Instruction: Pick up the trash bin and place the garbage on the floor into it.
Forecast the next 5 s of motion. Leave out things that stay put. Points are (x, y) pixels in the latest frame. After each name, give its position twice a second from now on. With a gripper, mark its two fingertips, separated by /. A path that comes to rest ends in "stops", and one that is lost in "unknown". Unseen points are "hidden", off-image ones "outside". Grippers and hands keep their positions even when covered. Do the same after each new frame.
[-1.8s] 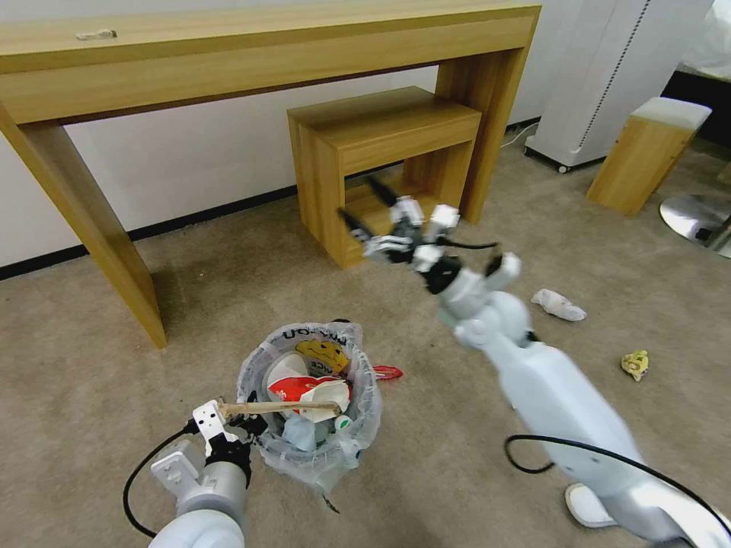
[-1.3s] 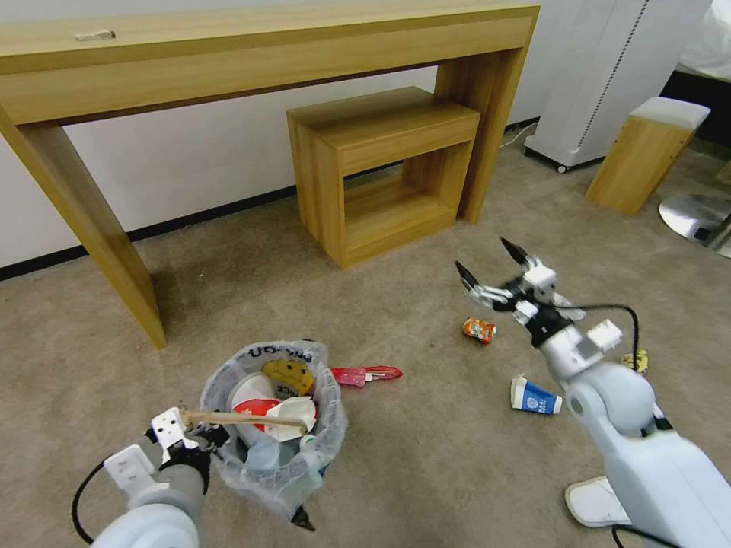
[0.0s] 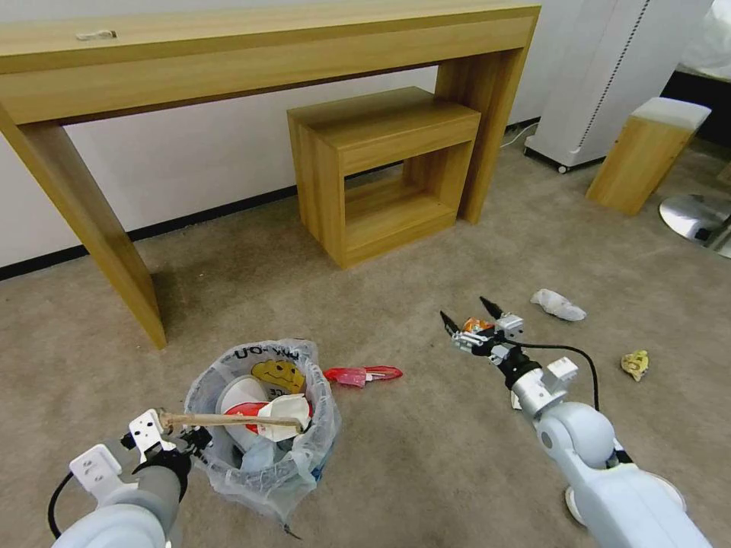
trash bin with plastic liner: (263, 427) (266, 425) (263, 415) (267, 410) (268, 411) (266, 410) (263, 411) (263, 411) (268, 414) (272, 415) (277, 416)
red plastic wrapper: (362, 374) (362, 374) (362, 374) (362, 374) (362, 375) (363, 376) (368, 374) (387, 360) (401, 342) (337, 350) (273, 359)
robot's left gripper: (205, 420)/(205, 419) (209, 418)/(209, 417) (206, 409)/(206, 408) (210, 404)/(210, 403) (209, 406)/(209, 406) (208, 404)/(208, 404) (206, 404)/(207, 404) (203, 405)/(204, 405) (211, 408)/(211, 407) (222, 410)/(223, 410) (220, 408)/(220, 407)
robot's right gripper: (485, 297)/(444, 311) (440, 332)/(414, 355) (378, 340)/(359, 367) (389, 353)/(368, 377) (384, 362)/(368, 382) (381, 370)/(376, 377) (390, 371)/(390, 371) (389, 339)/(389, 339) (419, 318)/(419, 319) (335, 280)/(335, 281) (272, 326)/(272, 326)

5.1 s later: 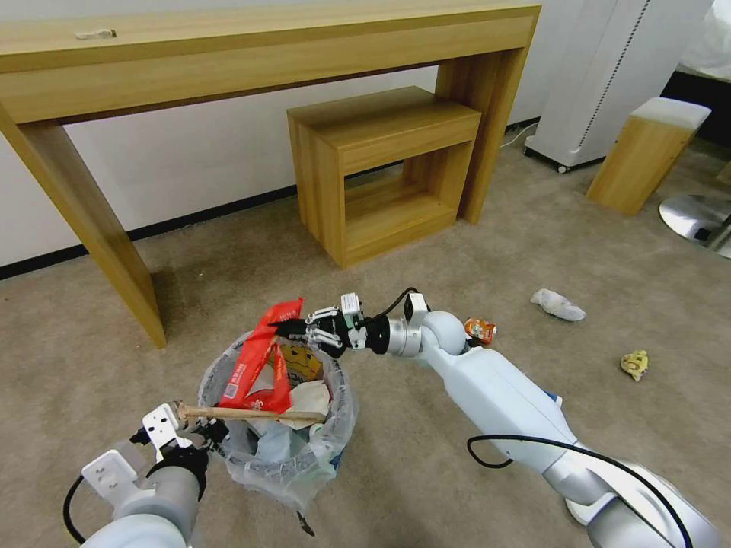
trash bin with plastic liner: (278, 417) (275, 419) (266, 417) (256, 409) (260, 404) (262, 404) (261, 406) (260, 405) (258, 402) stops
red plastic wrapper: (260, 361) (268, 374) (260, 373) (251, 366) (256, 362) (258, 363) (258, 364) (257, 362) (254, 359) stops
white slipper: (625, 500) (625, 500) (625, 500) (625, 500) (622, 497) (595, 475) (539, 437) (499, 414) (481, 406) stops
blue paper cup: (535, 396) (535, 396) hidden (535, 396) (532, 395) (507, 384) (453, 366) (414, 358) (396, 355) stops
crushed orange can: (480, 330) (480, 330) hidden (480, 330) (477, 329) (451, 323) (395, 316) (354, 313) (335, 314) stops
robot's left gripper: (220, 407)/(221, 407) (217, 411)/(218, 411) (207, 410)/(208, 410) (197, 399)/(197, 399) (205, 396)/(205, 396) (205, 397)/(205, 397) (203, 400)/(204, 399) (201, 397)/(201, 396) stops
robot's right gripper: (273, 329)/(273, 331) (288, 323)/(288, 355) (428, 202)/(391, 225) (576, 257)/(520, 269) (611, 260)/(546, 272) (613, 261)/(548, 271) (621, 259)/(555, 268) (616, 261)/(550, 270) (591, 309)/(534, 309) (540, 396)/(497, 390) (524, 379)/(487, 367)

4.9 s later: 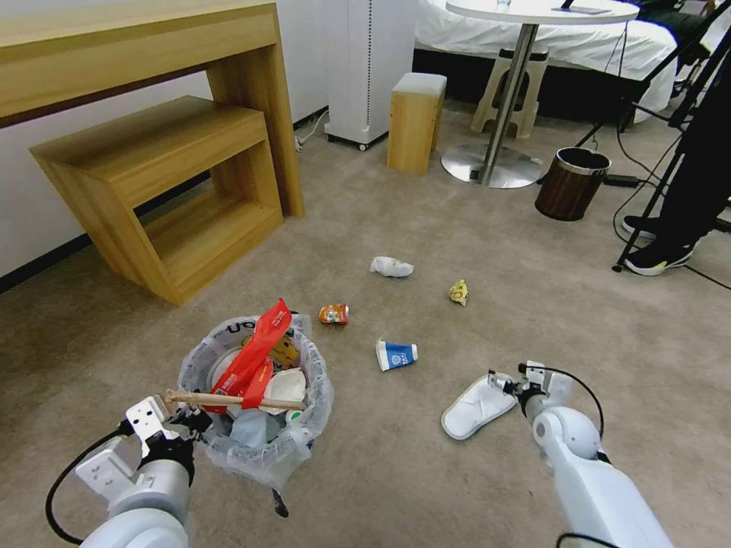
white slipper: (481, 406) (481, 406) (482, 407) (487, 408) (480, 388) (448, 292) (386, 322) (325, 353) (273, 375) (264, 364) (259, 365)
robot's left gripper: (199, 395)/(199, 394) (195, 395)/(196, 395) (196, 394)/(196, 394) (194, 395)/(194, 394) (191, 393)/(192, 393) (201, 395)/(202, 395) (217, 397)/(217, 397) (211, 395)/(212, 395) stops
robot's right gripper: (528, 380)/(490, 370) (506, 394)/(477, 380) (503, 398)/(491, 392) (509, 396)/(502, 393) (504, 385)/(504, 385) (460, 281)/(459, 281) (365, 279)/(365, 280) (295, 351)/(295, 352) (287, 351)/(287, 351) (280, 339)/(280, 339) (279, 341)/(279, 342)

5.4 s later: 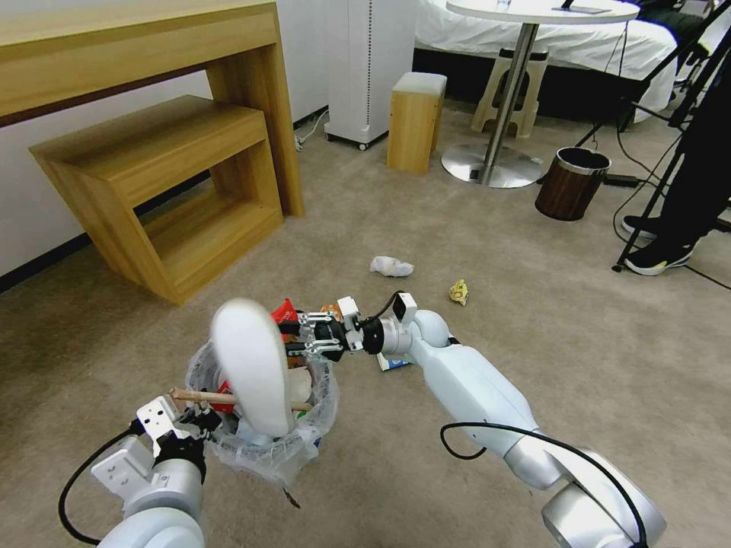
trash bin with plastic liner: (262, 398) (262, 400) (253, 399) (237, 400) (218, 402) (188, 394) (184, 390) (186, 391) (189, 391) stops
red plastic wrapper: (257, 356) (256, 359) (248, 359) (233, 361) (217, 362) (186, 354) (182, 349) (184, 350) (187, 350) stops
white slipper: (252, 366) (268, 417) (257, 419) (241, 420) (223, 422) (193, 416) (188, 411) (189, 411) (193, 413) (192, 412) (199, 411)
blue paper cup: (396, 355) (396, 355) (396, 355) (396, 355) (396, 355) (396, 355) (397, 363) (400, 400) (405, 441) stops
crushed orange can: (335, 314) (335, 314) (335, 314) (335, 314) (335, 314) (334, 314) (333, 320) (332, 350) (331, 382) stops
robot's left gripper: (206, 393)/(206, 393) (204, 392)/(204, 392) (197, 391)/(197, 390) (183, 398)/(183, 398) (163, 396)/(164, 396) (129, 395)/(130, 395) (122, 390)/(123, 389) (129, 390)/(129, 389) (128, 393)/(129, 392) (126, 390)/(126, 390) (133, 389)/(133, 388)
robot's right gripper: (269, 329)/(272, 350) (284, 253)/(272, 296) (466, 204)/(429, 231) (593, 253)/(536, 262) (578, 269)/(524, 276) (575, 266)/(522, 274) (567, 269)/(515, 277) (564, 265)/(512, 274) (510, 278)/(468, 295) (446, 347)/(423, 374) (399, 388)/(388, 420)

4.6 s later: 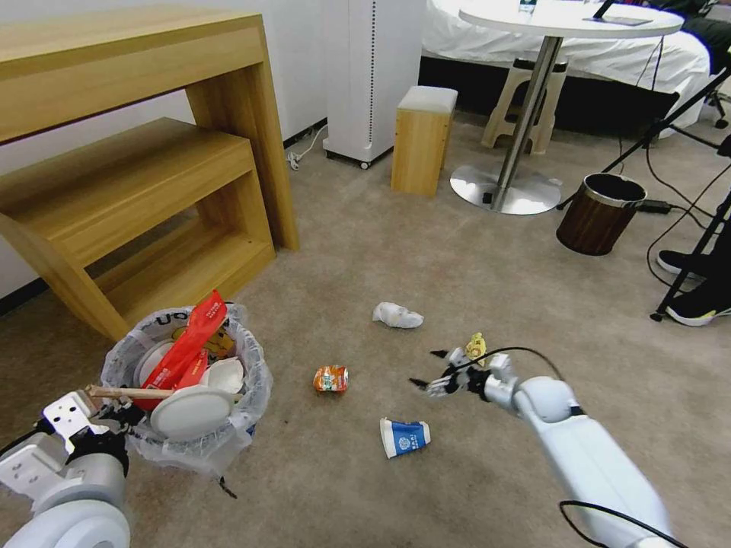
trash bin with plastic liner: (187, 388) (193, 387) (191, 388) (196, 390) (220, 398) (244, 407) (246, 407) (269, 406) (262, 404) (227, 409) (204, 412)
red plastic wrapper: (185, 348) (190, 347) (188, 348) (193, 349) (216, 358) (239, 367) (241, 367) (263, 366) (254, 362) (222, 368) (196, 369)
white slipper: (192, 412) (198, 411) (196, 411) (201, 413) (223, 421) (245, 429) (246, 429) (264, 433) (255, 429) (224, 433) (200, 434)
blue paper cup: (404, 437) (404, 437) (404, 437) (397, 427) (360, 380) (324, 333) (297, 309) (293, 368) (280, 381) (248, 386) (225, 389)
robot's left gripper: (125, 390)/(126, 390) (133, 389)/(133, 388) (129, 390)/(130, 389) (131, 388)/(132, 388) (151, 393)/(152, 392) (189, 404)/(190, 404) (187, 403)/(187, 402) (211, 399)/(212, 399) (203, 401)/(203, 401) (170, 409)/(171, 409) (145, 420)/(145, 419)
robot's right gripper: (435, 353)/(414, 380) (401, 393)/(391, 424) (398, 409)/(392, 426) (400, 427)/(399, 428) (370, 396)/(370, 396) (344, 346)/(344, 346) (299, 294)/(299, 294) (285, 312)/(280, 333) (331, 257)/(311, 295) (478, 235)/(434, 256) (530, 239)/(480, 257)

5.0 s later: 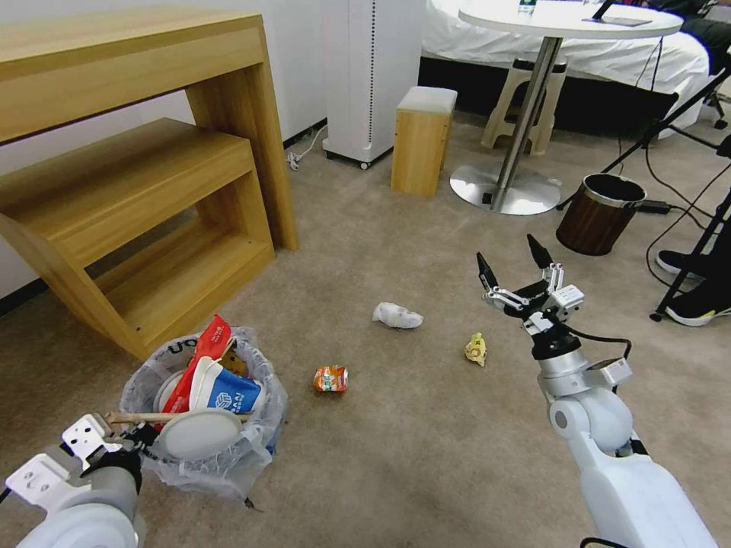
crushed orange can: (331, 379) (331, 383) (328, 406) (327, 428) (334, 426) (338, 426) stops
robot's right gripper: (530, 239)/(480, 257) (537, 254)/(487, 272) (533, 262)/(483, 280) (526, 267)/(477, 287) (520, 270)/(472, 289) (473, 302)/(433, 320) (406, 359)/(375, 369) (384, 401)/(351, 401) (365, 420)/(331, 419) (364, 427)/(347, 427) (361, 417)/(358, 418)

